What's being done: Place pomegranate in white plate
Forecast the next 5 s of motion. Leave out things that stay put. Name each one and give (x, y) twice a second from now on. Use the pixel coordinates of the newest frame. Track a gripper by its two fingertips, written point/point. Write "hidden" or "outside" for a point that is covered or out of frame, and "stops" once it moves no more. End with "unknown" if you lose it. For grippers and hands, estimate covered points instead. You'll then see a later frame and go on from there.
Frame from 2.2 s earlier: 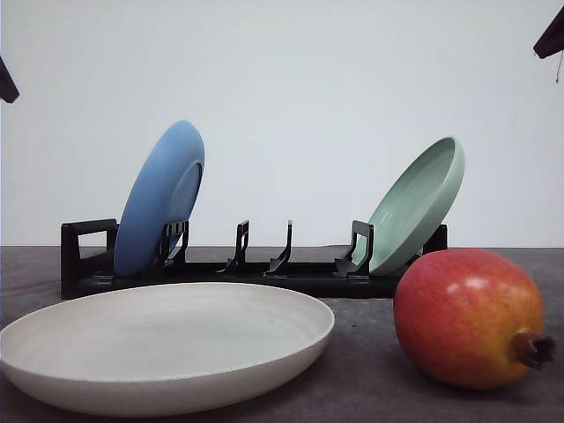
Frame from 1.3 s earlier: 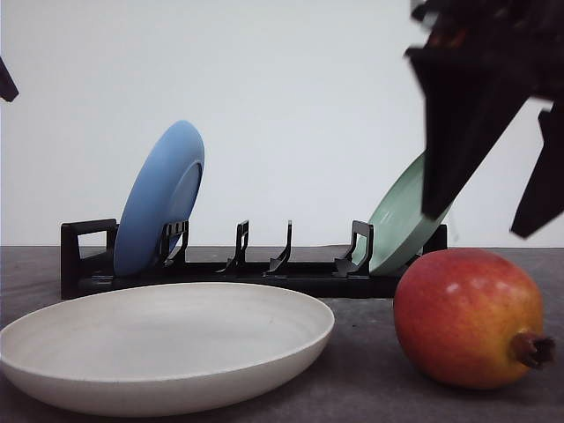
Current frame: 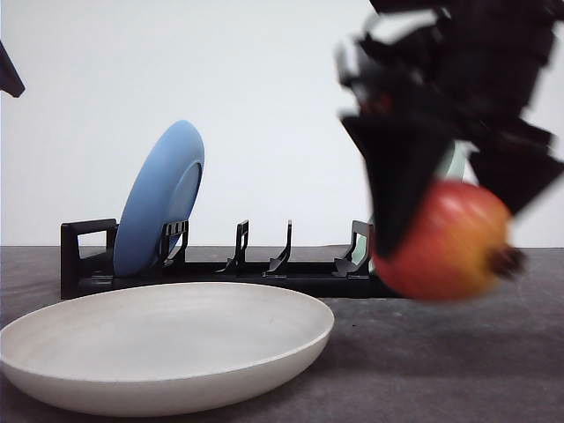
red pomegranate: (442, 240) (291, 226) (199, 282) (192, 302) stops
robot's left gripper: outside/(8, 95) outside/(8, 95) outside/(7, 96) outside/(7, 96) outside/(7, 96) outside/(7, 96) outside outside outside outside outside
robot's right gripper: (386, 257)/(445, 264) (195, 262)/(258, 268) (139, 335)/(207, 329) (101, 300)/(201, 298) (190, 121)/(267, 152) (411, 125)/(475, 155) (518, 150)/(546, 159) (531, 151)/(536, 152) stops

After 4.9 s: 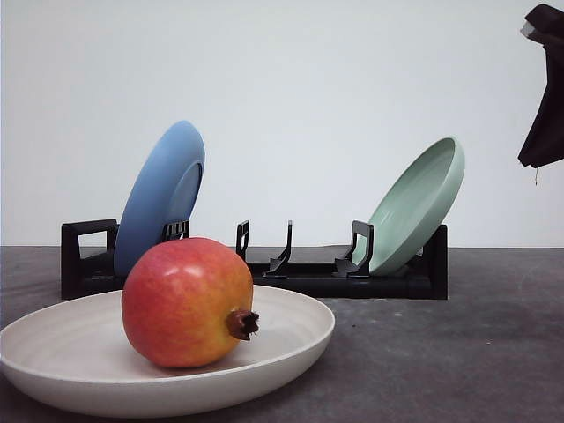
robot's right gripper: (531, 151)/(536, 152) (530, 150)/(535, 152) outside outside outside stops

